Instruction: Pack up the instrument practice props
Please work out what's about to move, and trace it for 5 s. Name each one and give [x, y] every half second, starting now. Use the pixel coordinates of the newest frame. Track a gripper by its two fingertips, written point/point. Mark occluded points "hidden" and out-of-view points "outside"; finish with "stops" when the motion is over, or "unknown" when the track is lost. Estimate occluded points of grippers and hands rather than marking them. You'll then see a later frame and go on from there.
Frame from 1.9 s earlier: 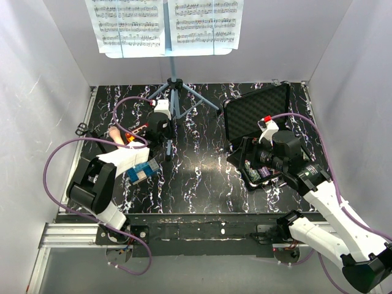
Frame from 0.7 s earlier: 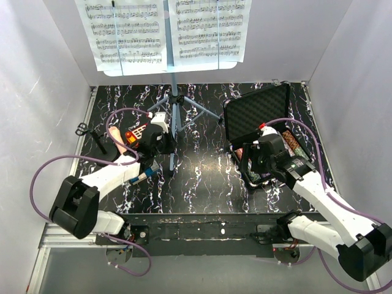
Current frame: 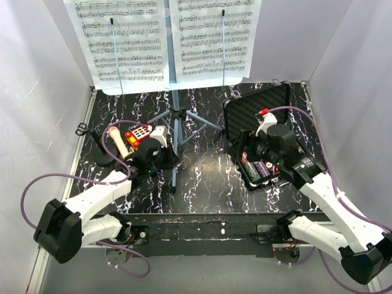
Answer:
sheet music page: [120, 44] [116, 45] [112, 47] stops
robot's left gripper: [176, 159]/[179, 159] [169, 165]/[174, 166] [169, 146]/[182, 148] [175, 127]/[186, 131] [174, 110]/[185, 118] [184, 83]/[195, 91] [204, 74]/[213, 82] [211, 67]/[219, 77] [219, 68]/[227, 76] [221, 64]/[227, 70] [221, 63]/[225, 67]
robot's right gripper: [227, 150]/[243, 149] [232, 140]/[248, 136] [253, 128]/[271, 122] [252, 96]/[270, 88] [251, 85]/[263, 79] [252, 87]/[259, 82] [251, 85]/[257, 80] [251, 85]/[256, 80] stops

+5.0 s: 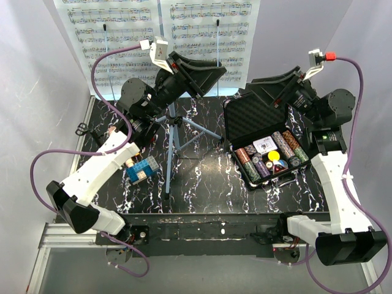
sheet music page: [209, 45] [209, 45] [209, 45] [209, 45] [211, 45] [248, 43] [301, 58] [289, 108] [268, 151] [242, 168] [213, 178]
robot's left gripper: [221, 63]/[225, 67] [221, 63]/[225, 66] [221, 62]/[225, 66] [224, 63]/[226, 65] [224, 63]/[224, 64] [220, 65]/[221, 65] [216, 66]/[217, 67] [201, 77]/[211, 83] [193, 92]/[206, 101] [183, 116]/[192, 124] [162, 136]/[170, 144]
robot's right gripper: [249, 83]/[253, 80] [244, 76]/[248, 73] [241, 76]/[241, 76] [241, 76]/[241, 76] [243, 76]/[243, 76] [263, 83]/[263, 83] [293, 110]/[293, 110] [290, 148]/[290, 148] [277, 158]/[277, 158] [250, 163]/[250, 163] [226, 175]/[226, 175]

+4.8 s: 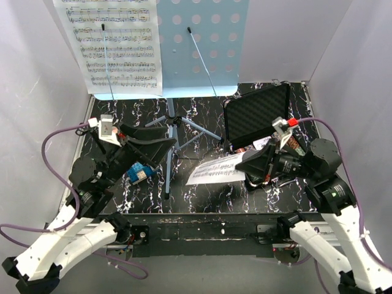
sheet music page: [223, 168] [210, 183] [208, 183] [211, 182] [207, 187] [208, 182] [202, 187] [197, 191] [203, 184] stops
robot's left gripper: [168, 128]/[176, 137] [161, 163]/[168, 166] [178, 179]/[179, 174] [191, 178]/[189, 172] [197, 171]/[191, 168] [171, 157]/[174, 159] [155, 159]/[168, 160] [156, 165]/[169, 164] [156, 166]/[169, 164] [157, 166]/[171, 164] [154, 167]/[167, 165]
robot's right gripper: [235, 165]/[235, 165] [225, 179]/[225, 179] [225, 179]/[225, 179] [228, 177]/[228, 177] [226, 182]/[226, 182] [220, 174]/[220, 174] [210, 176]/[210, 176] [217, 201]/[217, 201] [227, 202]/[227, 202] [223, 193]/[231, 193] [212, 198]/[215, 198]

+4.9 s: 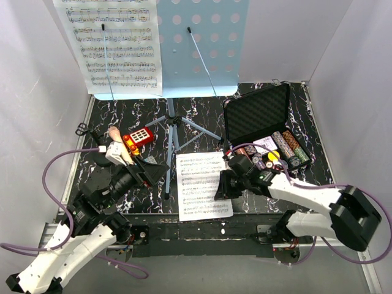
sheet music page: [203, 186] [203, 186] [201, 183] [198, 178] stops
robot's left gripper: [155, 167]/[168, 165] [151, 169]/[164, 166] [150, 169]/[163, 167] [149, 162]/[165, 162] [124, 122]/[146, 123] [104, 100]/[130, 104] [141, 138]/[158, 148] [162, 161]/[176, 166] [163, 164]/[177, 169] [164, 166]/[177, 171] [164, 168]/[178, 173]
robot's right gripper: [215, 198]/[217, 198] [206, 196]/[209, 196] [198, 184]/[201, 185] [209, 165]/[218, 167] [235, 147]/[244, 143] [227, 151]/[235, 145] [234, 170]/[245, 169] [238, 166]/[247, 166] [236, 170]/[244, 170] [241, 169]/[244, 169] [243, 169]/[243, 169]

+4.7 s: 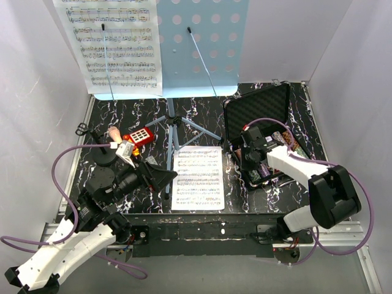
black poker chip case: [265, 136] [265, 136] [265, 136] [265, 136] [265, 136] [265, 136] [265, 136] [265, 136] [273, 131] [287, 122] [290, 117]
robot's left gripper: [164, 167]/[177, 172] [165, 169]/[178, 173] [166, 171]/[179, 175] [165, 171]/[178, 176] [166, 172]/[179, 177] [167, 173]/[179, 178] [167, 175]/[179, 179] [164, 177]/[176, 181] stops
robot's right gripper: [243, 169]/[243, 169] [241, 167]/[243, 167] [241, 165]/[241, 165] [242, 165]/[242, 165] [236, 159]/[240, 159] [231, 157]/[235, 156] [235, 156]/[235, 156] [236, 156]/[236, 156] [241, 146]/[241, 146] [250, 127]/[250, 127] [252, 118]/[252, 118]

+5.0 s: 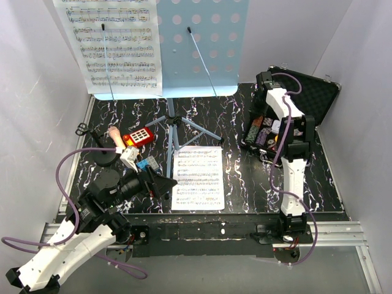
sheet music page: [198, 178] [198, 178] [198, 178] [198, 178] [198, 178] [197, 178] [197, 177] [207, 180] [218, 189] stops
robot's left gripper: [163, 177]/[177, 181] [165, 177]/[179, 180] [163, 177]/[176, 181] [163, 179]/[177, 182] [166, 182]/[179, 182] [165, 182]/[178, 182] [165, 183]/[178, 183] [165, 184]/[178, 184] [165, 184]/[179, 184] [169, 186]/[183, 186] [169, 188]/[185, 186]
robot's right gripper: [253, 118]/[253, 118] [250, 113]/[255, 116] [245, 116]/[255, 120] [224, 176]/[233, 178] [225, 200]/[234, 203] [217, 205]/[225, 208] [218, 205]/[218, 205] [237, 187]/[237, 187] [254, 201]/[254, 201] [252, 210]/[252, 210] [239, 194]/[253, 200]

